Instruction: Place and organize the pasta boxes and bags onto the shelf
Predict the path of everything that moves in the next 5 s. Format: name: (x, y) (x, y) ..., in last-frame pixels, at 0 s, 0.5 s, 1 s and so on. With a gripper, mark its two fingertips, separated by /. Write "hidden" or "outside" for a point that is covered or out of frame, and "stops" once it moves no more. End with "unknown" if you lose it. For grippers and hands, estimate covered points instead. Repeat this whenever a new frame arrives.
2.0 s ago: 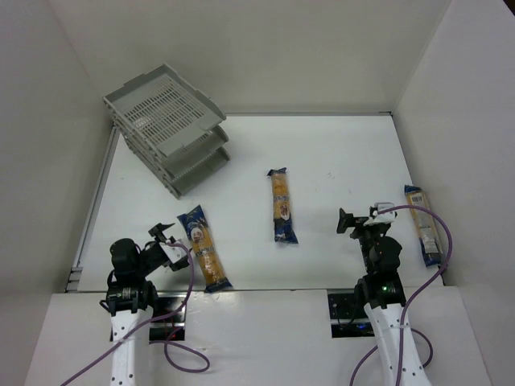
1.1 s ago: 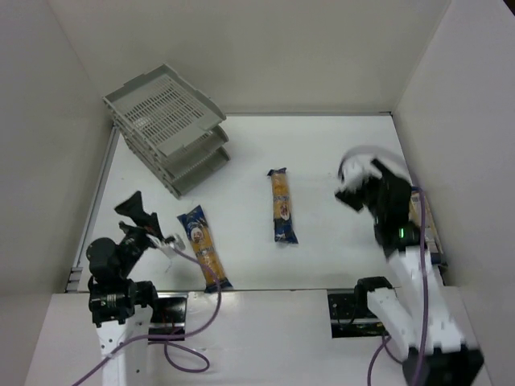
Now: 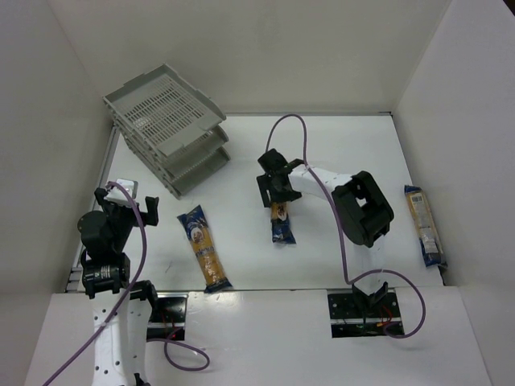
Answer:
blue and yellow spaghetti bag: (279, 207) (261, 171) (234, 121) (212, 94) (204, 103) (192, 107) (187, 103) (154, 83) (158, 90) (169, 95) (173, 96)
robot's left gripper: (126, 191)/(157, 197) (126, 191)/(157, 196) (151, 150)/(175, 161) (189, 124)/(200, 135) (196, 122)/(207, 132) (200, 125)/(208, 131) (203, 124)/(206, 125) (163, 84)/(167, 78) (159, 104)/(171, 84) (120, 73)/(143, 59) (124, 119)/(152, 118)
robot's right gripper: (271, 205)/(290, 200) (265, 188)/(273, 185) (221, 99)/(229, 96) (202, 93)/(208, 93) (192, 98)/(198, 98) (180, 105)/(186, 105) (170, 98)/(188, 97) (222, 52)/(253, 55) (222, 85)/(252, 84) (313, 107)/(345, 104) (399, 185)/(428, 186)

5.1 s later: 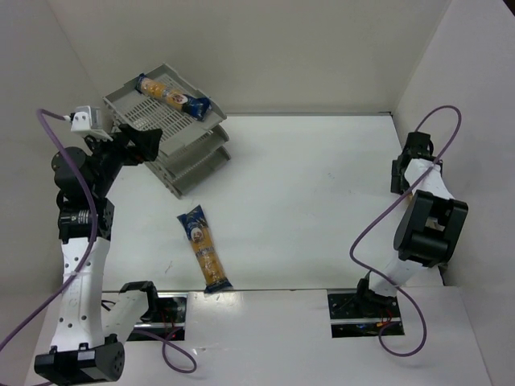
blue and yellow spaghetti bag: (425, 226) (425, 226) (425, 226) (422, 228) hidden (310, 208) (310, 208) (304, 205) (267, 190) (258, 197) (245, 161)
robot's left gripper: (132, 130)/(159, 128) (137, 132)/(163, 131) (138, 131)/(163, 130) (139, 130)/(164, 129) (138, 128)/(163, 127) (136, 128)/(161, 127) (133, 129)/(159, 128) (127, 130)/(153, 128) (123, 130)/(149, 127) (119, 132)/(145, 128) (115, 131)/(141, 126)
robot's right gripper: (405, 194)/(435, 195) (405, 210)/(433, 209) (406, 216)/(434, 214) (424, 217)/(426, 217) (369, 191)/(377, 188) (327, 204)/(347, 187) (326, 224)/(333, 202) (315, 215)/(318, 206) (276, 200)/(280, 193) (267, 198)/(272, 193) (250, 164)/(256, 160)

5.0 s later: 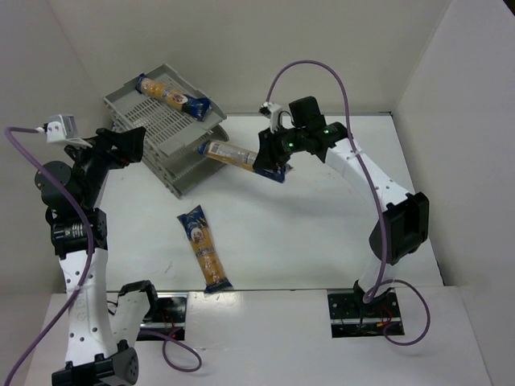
blue and yellow spaghetti bag: (244, 159) (222, 153) (201, 149) (179, 141) (177, 142) (173, 140) (168, 136) (162, 132) stops
robot's left gripper: (116, 131)/(142, 126) (104, 130)/(130, 124) (99, 133)/(126, 126) (98, 132)/(124, 123) (98, 131)/(123, 122) (97, 136)/(124, 129) (97, 138)/(124, 129) (94, 139)/(120, 129) (103, 143)/(132, 139) (112, 172)/(144, 175) (107, 182)/(140, 183)
robot's right gripper: (253, 167)/(259, 162) (232, 170)/(239, 165) (208, 157)/(216, 153) (187, 150)/(195, 146) (181, 145)/(197, 137) (224, 171)/(224, 171) (206, 171)/(206, 171) (182, 158)/(182, 158) (189, 182)/(201, 171) (212, 252)/(223, 227) (196, 257)/(215, 238)

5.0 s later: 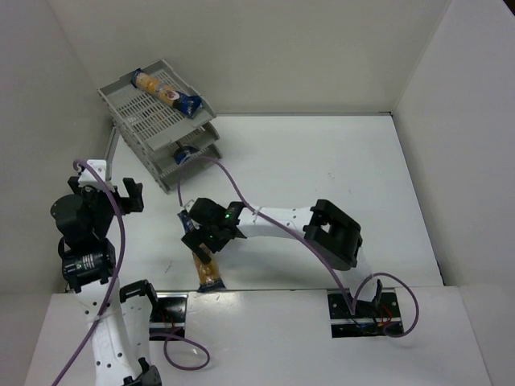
blue and yellow spaghetti bag: (201, 250) (199, 250) (206, 235) (226, 207) (222, 195) (220, 189) (214, 181) (207, 176) (195, 164) (193, 167) (191, 170)
robot's left gripper: (107, 182)/(140, 183) (107, 183)/(140, 183) (105, 184)/(138, 183) (101, 171)/(135, 170) (97, 163)/(131, 163) (97, 163)/(131, 162) (96, 161)/(130, 160) stops
robot's right gripper: (203, 260)/(221, 241) (197, 268)/(215, 251) (214, 250)/(221, 242) (233, 223)/(239, 216) (222, 197)/(229, 192) (225, 201)/(232, 196) (212, 182)/(219, 177) (207, 179)/(215, 175) (195, 172)/(203, 169) (208, 181)/(208, 181) (222, 202)/(222, 202)

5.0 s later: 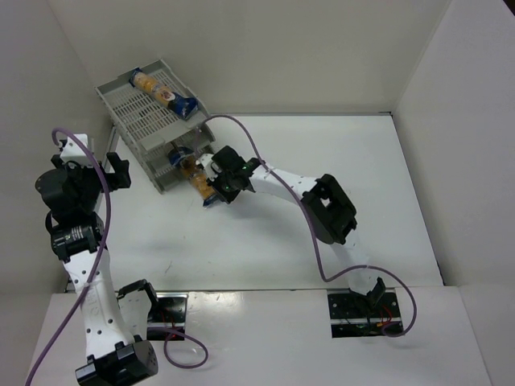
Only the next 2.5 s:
blue and yellow spaghetti bag: (191, 170) (184, 164) (159, 145) stops
robot's left gripper: (93, 161)/(126, 160) (89, 165)/(122, 162) (82, 166)/(114, 162) (80, 163)/(114, 159) (82, 162)/(117, 158) (55, 185)/(89, 168)
robot's right gripper: (222, 200)/(222, 200) (209, 193)/(209, 193) (179, 171)/(179, 171) (186, 178)/(186, 178) (229, 202)/(249, 191) (352, 186)/(378, 178)

